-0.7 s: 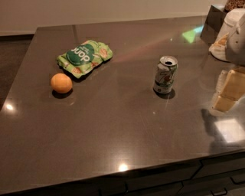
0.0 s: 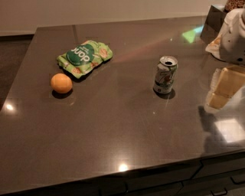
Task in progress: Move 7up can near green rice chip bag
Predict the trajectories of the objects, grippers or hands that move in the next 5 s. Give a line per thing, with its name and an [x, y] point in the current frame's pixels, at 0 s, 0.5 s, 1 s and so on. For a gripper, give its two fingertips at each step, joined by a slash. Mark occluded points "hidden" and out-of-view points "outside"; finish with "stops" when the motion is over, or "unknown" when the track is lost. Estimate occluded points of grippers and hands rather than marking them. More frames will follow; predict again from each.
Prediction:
7up can: [165, 75] [165, 75] [165, 75] [165, 75] [165, 75] [162, 73] [153, 69] [143, 64] [128, 58] [114, 55] [110, 56]
robot gripper: [209, 111]/[211, 88] [194, 103]/[198, 82] [179, 94]/[185, 75] [171, 91]/[177, 73] [163, 87]/[170, 70] [155, 82]/[162, 66] [146, 74]/[153, 62] [137, 67]/[143, 58] [122, 60]/[127, 53] [108, 57]/[114, 49] [103, 60]/[110, 50]

